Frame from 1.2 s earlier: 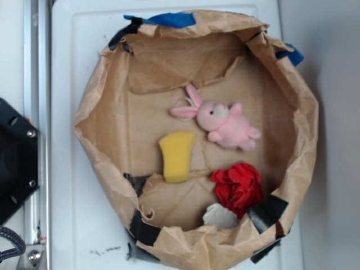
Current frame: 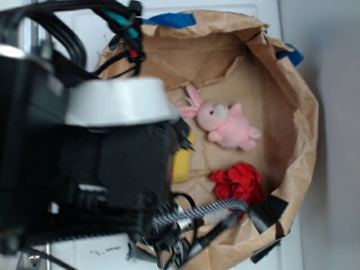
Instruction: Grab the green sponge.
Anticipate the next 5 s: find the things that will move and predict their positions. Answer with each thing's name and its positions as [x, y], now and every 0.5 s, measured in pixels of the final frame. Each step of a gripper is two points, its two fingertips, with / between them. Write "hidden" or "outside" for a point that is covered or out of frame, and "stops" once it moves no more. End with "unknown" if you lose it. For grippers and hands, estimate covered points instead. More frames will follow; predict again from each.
crumpled red paper: [238, 188] [238, 188] [238, 188] [238, 188] [238, 188] [238, 188] [238, 186] [239, 182] [241, 180] [241, 183] [240, 186]
black robot gripper: [188, 145]/[169, 194] [177, 141]/[181, 174] [166, 136]/[193, 153] [155, 131]/[205, 132] [153, 132]/[207, 129] [156, 144]/[206, 142] [155, 151]/[202, 149] [161, 154]/[196, 153] [166, 153]/[192, 154] [165, 150]/[191, 155] [163, 147]/[190, 156]

